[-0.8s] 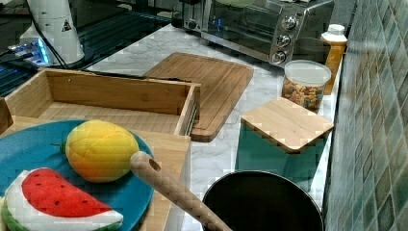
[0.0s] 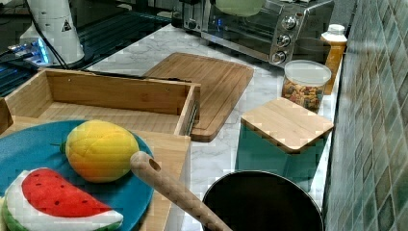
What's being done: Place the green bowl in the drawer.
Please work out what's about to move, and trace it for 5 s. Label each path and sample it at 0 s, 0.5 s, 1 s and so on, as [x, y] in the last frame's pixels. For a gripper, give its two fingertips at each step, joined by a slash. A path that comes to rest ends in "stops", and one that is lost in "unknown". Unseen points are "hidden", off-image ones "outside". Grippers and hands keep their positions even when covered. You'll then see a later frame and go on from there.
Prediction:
green bowl: [240, 2] [215, 19] [165, 46] [141, 64] [134, 75] [126, 86] [119, 98] [112, 111] [110, 115] stops
black robot gripper: outside [187, 22]/[194, 18] [136, 52]/[143, 47] [111, 72]/[119, 67] [104, 85]/[111, 80] [97, 98]/[104, 93] [91, 110]/[97, 106] [85, 120]/[92, 118] [74, 121]/[100, 121] [67, 120]/[106, 121] [64, 121]/[108, 121]

